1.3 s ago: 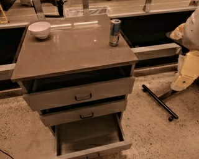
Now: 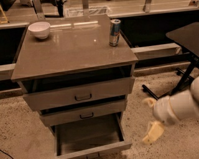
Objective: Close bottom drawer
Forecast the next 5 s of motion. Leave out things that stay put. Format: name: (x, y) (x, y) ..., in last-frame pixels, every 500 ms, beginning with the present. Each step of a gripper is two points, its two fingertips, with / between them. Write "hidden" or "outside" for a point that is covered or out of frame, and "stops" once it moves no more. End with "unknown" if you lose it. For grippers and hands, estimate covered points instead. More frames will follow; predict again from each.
robot gripper with yellow fingers: (143, 101)/(143, 142) (137, 109)/(138, 150) (126, 118)/(128, 157) (118, 129)/(127, 158) (116, 130)/(124, 158) (116, 131)/(123, 158) (116, 132)/(122, 158) (114, 140)/(116, 158) (111, 151)/(112, 155) stops

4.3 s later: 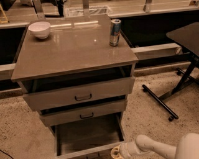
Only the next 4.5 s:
gray drawer with black handle: (90, 139) (90, 138) (90, 137) (89, 133) (87, 126) (87, 125) (87, 125) (87, 125) (86, 122) (86, 120)
robot gripper with yellow fingers: (111, 153)/(111, 154) (111, 153)/(111, 154) (110, 150)/(112, 157) (108, 144)/(113, 158) (106, 135)/(113, 158) (105, 136)/(110, 156) (103, 140)/(104, 147) (104, 133)/(105, 149) (104, 127)/(105, 150) (105, 125)/(105, 149)

